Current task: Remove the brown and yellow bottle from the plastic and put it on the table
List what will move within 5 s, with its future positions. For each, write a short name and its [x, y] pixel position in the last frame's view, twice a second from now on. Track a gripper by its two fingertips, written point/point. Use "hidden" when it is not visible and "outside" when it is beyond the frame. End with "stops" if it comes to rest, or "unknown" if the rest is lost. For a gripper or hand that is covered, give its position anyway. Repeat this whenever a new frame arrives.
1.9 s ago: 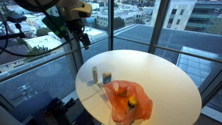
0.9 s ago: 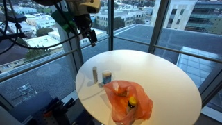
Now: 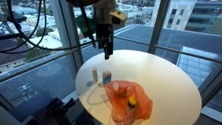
gripper: [106, 59]/[100, 49] [108, 64]/[103, 54] [108, 65]/[102, 54] [111, 72]/[106, 60] [118, 83]/[113, 70] [122, 93]/[116, 80] [123, 102]/[118, 87] [125, 105]/[120, 90] [128, 106]/[122, 91] [132, 108]/[125, 92] [134, 109]/[128, 92]

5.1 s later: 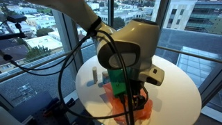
brown bottle with yellow cap: [134, 106] [133, 103] [132, 100] [122, 89] [117, 75] [114, 67] [116, 69] [115, 75] [113, 79] [112, 81] [110, 82]
gripper: [135, 109]/[128, 93] [134, 108]/[130, 98] [133, 101]/[129, 94] [123, 89]/[119, 82] [118, 74]/[114, 68] [115, 65]/[111, 61] [117, 67]/[113, 62] [117, 73]/[113, 68] [114, 77]/[111, 73] [112, 79]/[109, 75] [111, 81]/[108, 77]

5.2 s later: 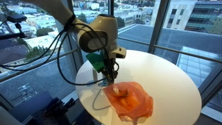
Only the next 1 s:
gripper: [111, 81]/[107, 76] [111, 82]/[104, 73] [107, 80]/[99, 71]

